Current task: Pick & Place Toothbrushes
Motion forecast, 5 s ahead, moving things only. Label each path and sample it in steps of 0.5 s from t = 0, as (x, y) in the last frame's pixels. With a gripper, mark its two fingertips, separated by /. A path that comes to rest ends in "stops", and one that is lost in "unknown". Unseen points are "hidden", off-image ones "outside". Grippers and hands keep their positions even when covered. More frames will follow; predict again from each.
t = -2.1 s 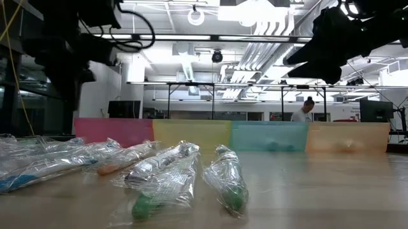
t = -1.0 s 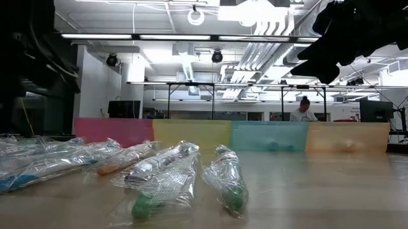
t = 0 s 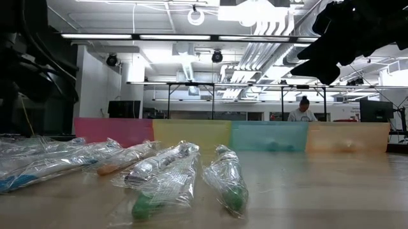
wrapped pink toothbrush: (5, 142) (24, 128) (74, 107) (133, 84) (129, 117) hidden hidden hidden hidden hidden hidden
robot's left gripper: outside (8, 123)/(8, 123) (94, 98)/(94, 98) (135, 85)/(135, 85) (133, 121)/(132, 121) (138, 121)/(129, 125) (131, 113)/(124, 114) (103, 107)/(103, 107) (39, 113)/(39, 113) outside outside
robot's right gripper: (297, 58)/(291, 72) (296, 58)/(291, 72) (296, 58)/(291, 72) (291, 62)/(289, 74) (291, 63)/(289, 75) (291, 63)/(289, 75) (289, 65)/(289, 76) (289, 65)/(289, 76) (289, 63)/(289, 76) (295, 58)/(291, 73) (304, 73)/(300, 87)

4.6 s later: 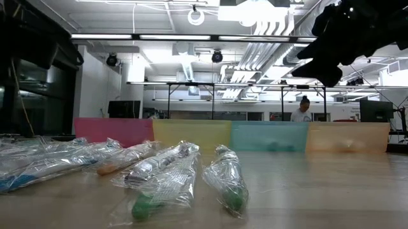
wrapped pink toothbrush: hidden hidden hidden hidden (3, 144) (3, 143) (41, 109) (97, 84) (131, 102) (137, 121) hidden
robot's left gripper: outside outside outside outside outside outside (34, 95)/(34, 95) (135, 70)/(135, 70) (152, 98)/(152, 98) (137, 121)/(137, 121) (135, 122)/(132, 123)
robot's right gripper: (296, 58)/(292, 73) (305, 75)/(301, 88) (308, 79)/(304, 92) (309, 80)/(304, 93) (308, 79)/(304, 93) (308, 79)/(304, 93) (307, 79)/(304, 92) (304, 80)/(302, 92) (299, 82)/(300, 92) (296, 78)/(297, 90) (296, 78)/(297, 90)

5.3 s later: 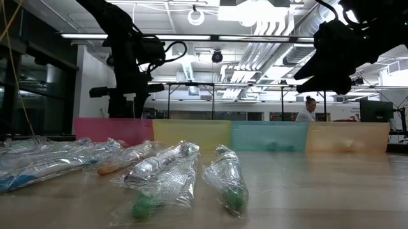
wrapped blue and white toothbrush: (60, 148) (60, 148) (60, 148) (60, 148) (60, 148) (60, 148) (60, 148) (60, 148) (60, 148) (60, 148) (70, 151)
wrapped blue toothbrush: (56, 166) (56, 166) (56, 166) (56, 166) (56, 166) (56, 166) (56, 166) (56, 166) (56, 166) (56, 166) (75, 167)
wrapped orange toothbrush: (125, 158) (125, 158) (125, 158) (125, 158) (125, 158) (125, 158) (125, 158) (125, 158) (125, 158) (125, 158) (138, 158)
robot's left gripper: (137, 122)/(128, 123) (147, 112)/(147, 112) (150, 95)/(150, 95) (141, 97)/(141, 97) (124, 97)/(124, 97) (94, 94)/(94, 94) (13, 89)/(13, 89) outside outside outside outside
robot's right gripper: (294, 78)/(297, 90) (290, 73)/(294, 86) (286, 67)/(291, 80) (289, 72)/(293, 84) stops

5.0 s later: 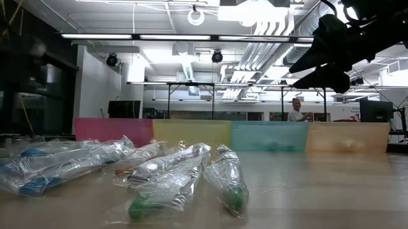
wrapped pale toothbrush: hidden (37, 64) (117, 73) (174, 68) (211, 63) (229, 59) (231, 60) (230, 61) (261, 72) (313, 95) (330, 114)
robot's left gripper: outside (41, 67)/(40, 67) (124, 77)/(123, 77) (177, 71)/(177, 71) (215, 62)/(215, 62) (232, 55)/(232, 55) (232, 56)/(232, 56) (232, 57)/(232, 57) (215, 64)/(214, 67) (202, 77)/(198, 80) (195, 76)/(191, 79)
robot's right gripper: (289, 72)/(294, 85) (289, 72)/(294, 85) (289, 72)/(294, 85) (289, 72)/(293, 85) (281, 59)/(289, 66) (252, 64)/(259, 67) (224, 71)/(230, 73) (227, 78)/(228, 78) (253, 82)/(254, 82) (324, 106)/(325, 106) (340, 121)/(343, 120)

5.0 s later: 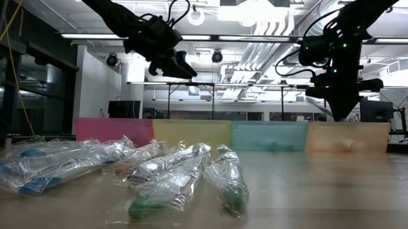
wrapped blue and white toothbrush: (70, 151) (70, 151) (70, 151) (70, 151) (70, 151) (70, 151) (70, 151) (69, 141) (103, 104) (170, 57) (222, 28)
robot's left gripper: (195, 76)/(191, 79) (189, 79)/(183, 80) (159, 85)/(149, 86) (135, 110)/(116, 117) (128, 131)/(113, 137) (133, 141)/(116, 147) (125, 150)/(112, 152) (111, 141)/(110, 141) (132, 100)/(132, 100) (159, 85)/(159, 85) (218, 52)/(218, 52)
robot's right gripper: (340, 121)/(343, 120) (330, 116)/(343, 117) (319, 93)/(331, 97) (308, 74)/(314, 81) (318, 67)/(322, 76) (320, 66)/(323, 76) (320, 66)/(323, 76) (320, 66)/(322, 76) (318, 71)/(321, 78) (307, 80)/(309, 87) (284, 60)/(287, 65)

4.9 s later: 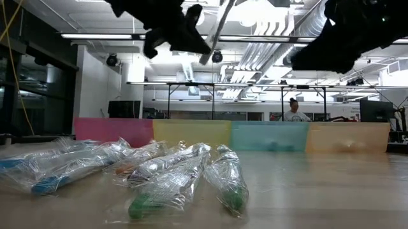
wrapped blue and white toothbrush: (218, 27) (240, 31) (246, 33) (246, 34) (247, 37) (258, 50) (289, 71) (315, 93) (330, 113) hidden hidden
robot's left gripper: (209, 52)/(209, 52) (234, 56)/(234, 56) (241, 59)/(241, 59) (241, 59)/(241, 59) (241, 61)/(241, 61) (225, 58)/(223, 60) (205, 63)/(201, 66) (189, 81)/(183, 84) (178, 93)/(172, 95) (167, 92)/(161, 94) (134, 111)/(123, 112)
robot's right gripper: (290, 63)/(292, 69) (264, 46)/(269, 49) (254, 29)/(257, 34) (243, 9)/(245, 17) (244, 13)/(244, 14) (251, 31)/(251, 32) (276, 58)/(277, 58) (311, 86)/(313, 87) (317, 109)/(321, 109) (307, 101)/(318, 102) (297, 70)/(306, 74)

